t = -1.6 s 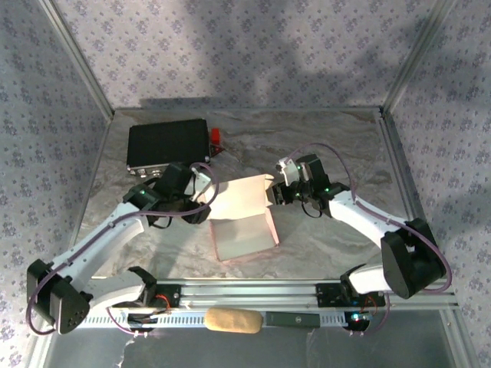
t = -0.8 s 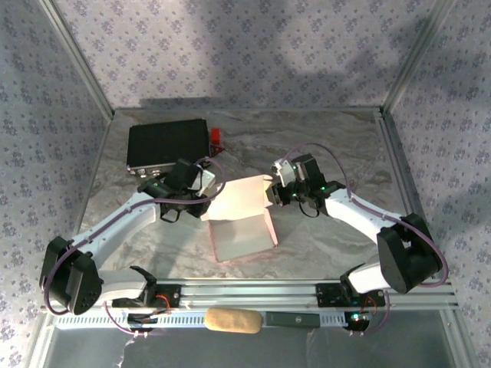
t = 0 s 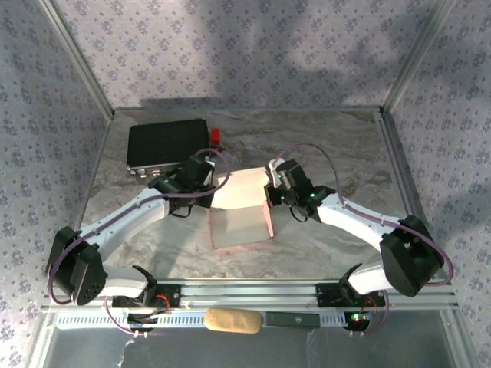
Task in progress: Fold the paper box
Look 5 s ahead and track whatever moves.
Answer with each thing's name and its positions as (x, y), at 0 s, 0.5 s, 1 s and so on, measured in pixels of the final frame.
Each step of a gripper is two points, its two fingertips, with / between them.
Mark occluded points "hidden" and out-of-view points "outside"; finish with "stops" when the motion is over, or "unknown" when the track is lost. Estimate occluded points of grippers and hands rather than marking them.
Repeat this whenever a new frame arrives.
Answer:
pink paper box: (239, 208) (237, 197) (236, 193) (235, 199) (235, 202) (239, 203) stops
robot's left gripper: (205, 193)/(206, 193) (204, 171)/(205, 171) (203, 179)/(203, 179) (204, 184)/(204, 184) (203, 190)/(204, 190) (207, 195)/(207, 195) (208, 196)/(209, 196) (210, 195)/(211, 195) (211, 196)/(211, 196) (213, 198)/(213, 198) (211, 213)/(226, 213)
robot's right gripper: (267, 189)/(267, 188) (261, 172)/(262, 172) (259, 174)/(260, 174) (260, 181)/(261, 181) (259, 187)/(260, 187) (260, 196)/(269, 195) (271, 195)/(283, 194) (284, 164)/(295, 166) (262, 165)/(271, 167) (264, 181)/(272, 183) (266, 192)/(272, 193)

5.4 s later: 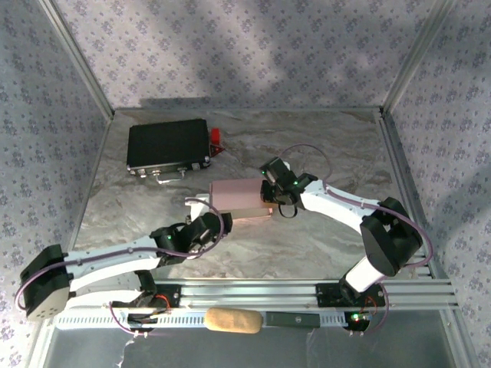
robot's left gripper: (206, 216)/(226, 215) (198, 212)/(212, 209) (200, 208)/(212, 204) (210, 206)/(217, 205) (213, 205)/(217, 204) (213, 206)/(217, 205) (215, 205)/(216, 205) (210, 203)/(219, 201) (210, 204)/(217, 202) (214, 205)/(218, 204) (215, 203)/(215, 203)
robot's right gripper: (266, 193)/(272, 194) (266, 193)/(272, 194) (266, 196)/(272, 196) (266, 197)/(272, 198) (268, 197)/(272, 197) (270, 194)/(278, 195) (268, 198)/(272, 198) (270, 192)/(277, 193) (276, 191)/(284, 194) (271, 194)/(279, 197) (265, 195)/(274, 200)

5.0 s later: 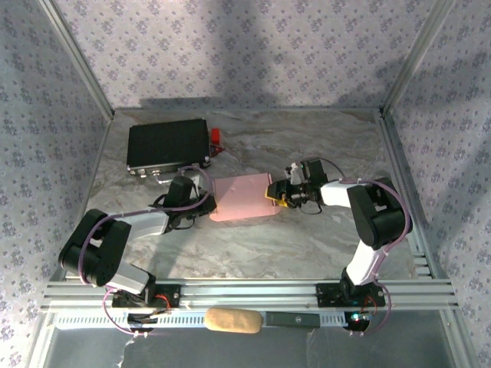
pink paper box: (243, 197) (241, 195) (240, 193) (245, 194) (252, 196) (254, 199) (255, 200) (245, 220) (242, 217) stops
robot's left gripper: (215, 203)/(215, 203) (213, 203)/(213, 203) (203, 206)/(211, 203) (221, 201)/(235, 215) (227, 202)/(234, 221) (235, 202)/(237, 209) (237, 204)/(240, 213) (225, 219)/(228, 228) (223, 215)/(225, 225) stops
robot's right gripper: (265, 195)/(274, 200) (260, 194)/(267, 200) (257, 191)/(261, 195) (262, 187)/(266, 194) (270, 192)/(274, 200) (271, 192)/(275, 203) (303, 166)/(308, 177) (295, 185)/(305, 184) (280, 197)/(291, 194) (273, 204)/(286, 200) (272, 200)/(281, 197)

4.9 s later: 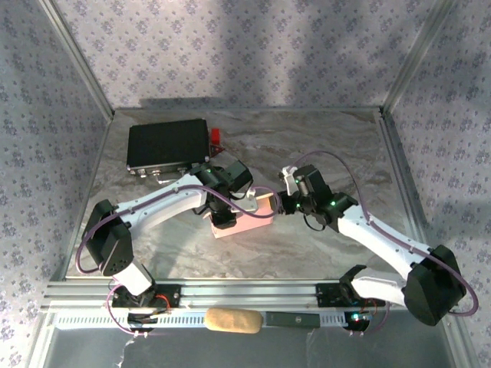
robot's left gripper: (225, 213)/(228, 223) (226, 214)/(228, 223) (226, 214)/(228, 223) (226, 213)/(228, 222) (226, 213)/(228, 223) (226, 213)/(228, 222) (226, 211)/(229, 221) (228, 211)/(230, 221) (228, 210)/(230, 220) (228, 210)/(231, 220) (227, 200)/(233, 214)
robot's right gripper: (271, 201)/(282, 197) (280, 196)/(293, 192) (280, 196)/(290, 192) (275, 199)/(284, 194) (274, 201)/(282, 197) (272, 198)/(280, 193) (274, 197)/(277, 195) (273, 197)/(274, 197) stops

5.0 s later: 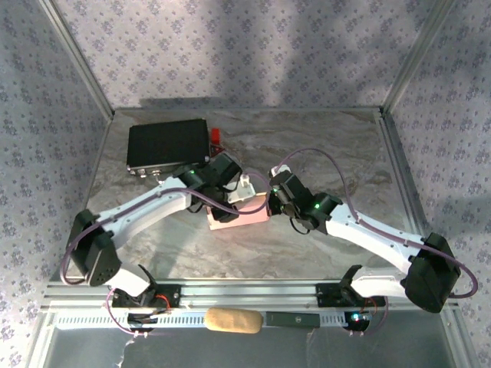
robot's left gripper: (227, 201)/(233, 214) (192, 187)/(205, 196) (193, 198)/(205, 203) (202, 198)/(210, 201) (202, 199)/(210, 202) (199, 204)/(207, 207) (199, 201)/(205, 203) (201, 203)/(204, 204) stops

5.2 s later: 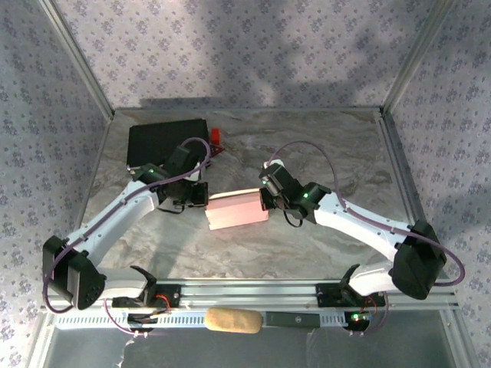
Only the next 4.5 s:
robot's left gripper: (204, 202)/(206, 202) (206, 204)/(206, 204) (207, 206)/(207, 206) (208, 207)/(208, 207) (208, 207)/(208, 207) (209, 207)/(209, 207) (210, 207)/(210, 207) (210, 207)/(210, 207) (202, 207)/(216, 208) (199, 204)/(211, 201)
robot's right gripper: (267, 192)/(268, 192) (268, 193)/(268, 193) (268, 195)/(270, 194) (266, 200)/(278, 199) (268, 192)/(278, 209) (266, 190)/(271, 209) (266, 188)/(271, 206) (266, 190)/(268, 200) stops

